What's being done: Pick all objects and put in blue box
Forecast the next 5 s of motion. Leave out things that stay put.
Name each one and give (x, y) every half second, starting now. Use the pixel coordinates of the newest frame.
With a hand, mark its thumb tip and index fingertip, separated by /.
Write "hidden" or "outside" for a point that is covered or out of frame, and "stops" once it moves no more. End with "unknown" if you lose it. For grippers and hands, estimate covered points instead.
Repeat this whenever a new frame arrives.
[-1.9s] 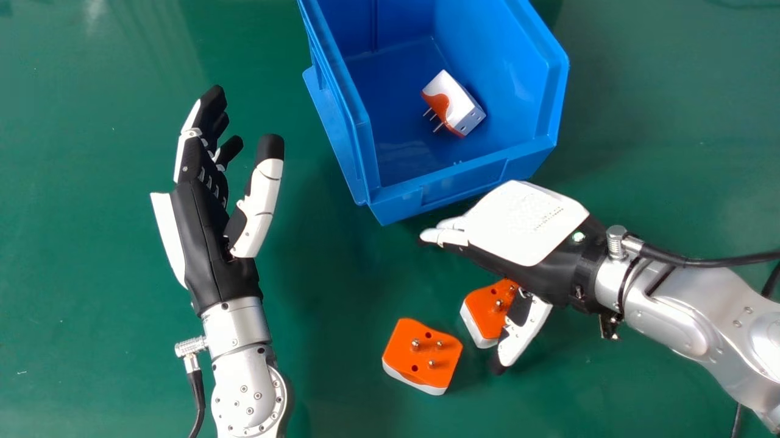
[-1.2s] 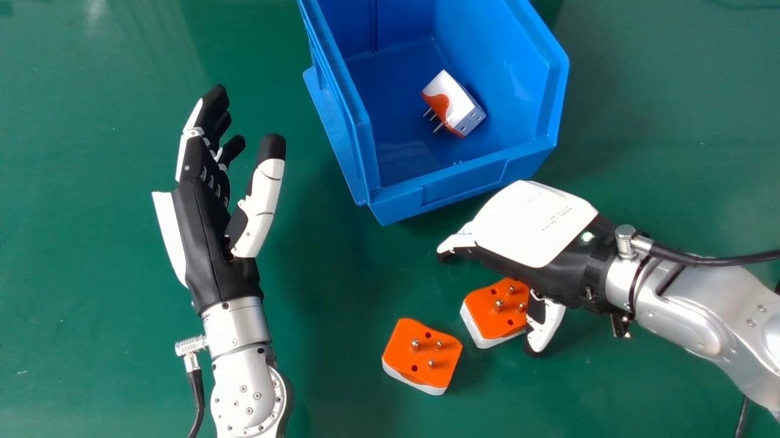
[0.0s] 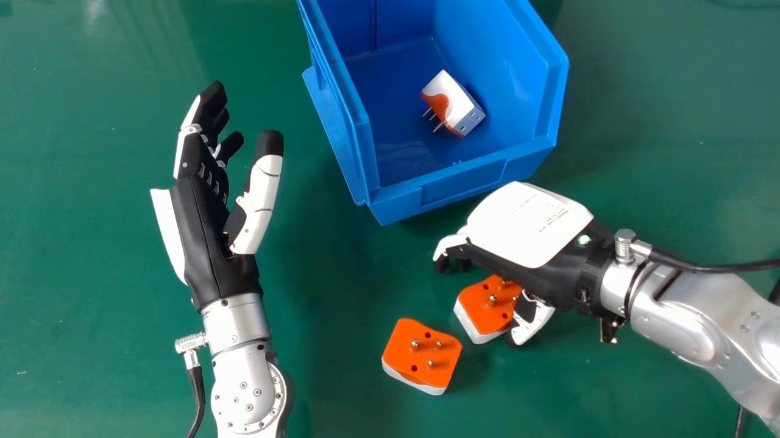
orange and white plug adapter: (490, 308) (485, 303) (484, 300) (482, 300) (485, 302) (487, 303) (487, 300) (491, 274) (504, 234) (503, 193) (469, 150)
right robot hand: (512, 341)/(440, 269) (506, 334)/(443, 266) (506, 330)/(451, 269) (504, 331)/(452, 272) (506, 333)/(456, 275) (508, 335)/(460, 277) (507, 331)/(461, 274) (506, 307)/(466, 247) (511, 272)/(478, 203) (507, 234)/(477, 159) (474, 190)/(444, 115)

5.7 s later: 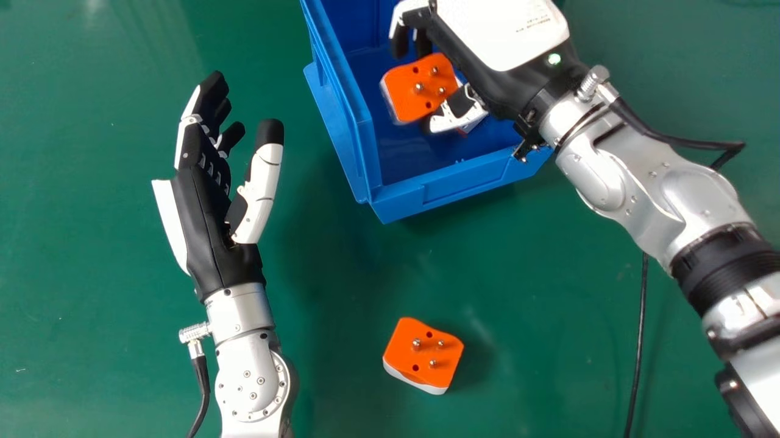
orange and white plug adapter: (420, 89) (441, 100) (438, 88) (411, 120) (403, 125) (395, 129) stops
left robot hand: (272, 123)/(217, 74) (271, 119)/(216, 72) (275, 118)/(222, 71) (277, 122)/(222, 73) (275, 133)/(221, 83) (273, 144)/(220, 93) stops
right robot hand: (428, 128)/(399, 54) (448, 134)/(420, 69) (447, 123)/(419, 54) (444, 118)/(414, 0) (453, 195)/(460, 22) (462, 272)/(505, 43) (462, 326)/(491, 108) (458, 375)/(461, 185) (442, 414)/(423, 245) (412, 432)/(392, 274) (408, 432)/(391, 285)

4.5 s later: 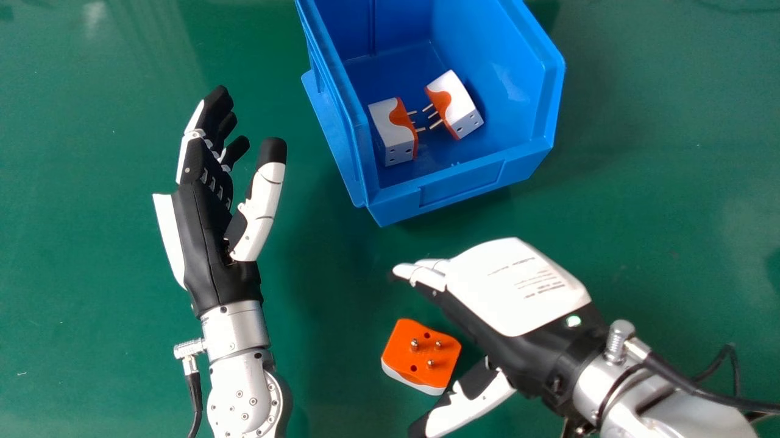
orange and white plug adapter: (422, 356) (422, 356) (422, 356) (425, 362) (417, 358) (412, 354) (408, 350) stops
right robot hand: (412, 432)/(392, 274) (408, 432)/(391, 285) (405, 423)/(394, 287) (433, 413)/(407, 317) (432, 405)/(401, 320) (422, 400)/(395, 318) (412, 395)/(390, 316) (411, 395)/(396, 315) (408, 386)/(399, 315) stops

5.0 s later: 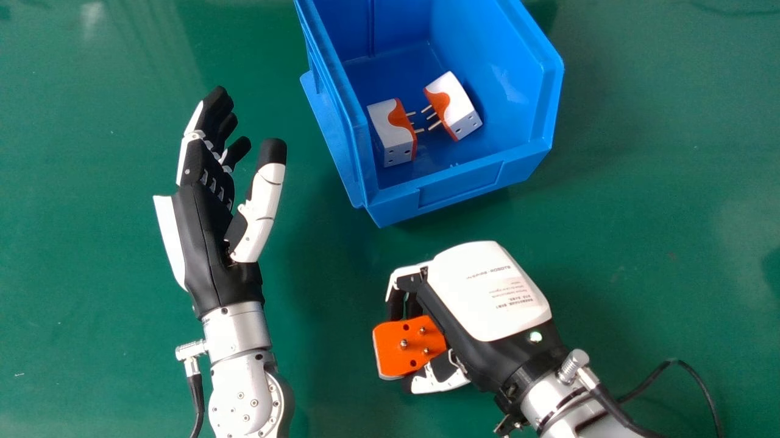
orange and white plug adapter: (408, 348) (438, 291) (464, 259) (482, 211) (499, 163) (502, 110) (464, 86) (434, 115) (452, 121) (460, 127) (463, 130)
orange and white plug adapter: (453, 103) (453, 103) (453, 103) (453, 103) (453, 103) (453, 103) (453, 103) hidden hidden (455, 83) (453, 83)
left robot hand: (274, 142)/(221, 90) (274, 142)/(219, 90) (273, 141)/(218, 89) (274, 140)/(219, 88) (275, 139)/(220, 88) (276, 135)/(222, 85) (276, 128)/(222, 79) (273, 125)/(218, 75) (272, 121)/(217, 73) (273, 119)/(219, 70) (272, 127)/(218, 77)
right robot hand: (405, 386)/(395, 316) (428, 330)/(429, 255) (448, 298)/(455, 218) (463, 251)/(473, 165) (478, 204)/(491, 112) (479, 152)/(493, 57) (450, 125)/(451, 39) (437, 149)/(416, 79) (453, 146)/(431, 78) (428, 124)/(435, 22) (428, 151)/(512, 0)

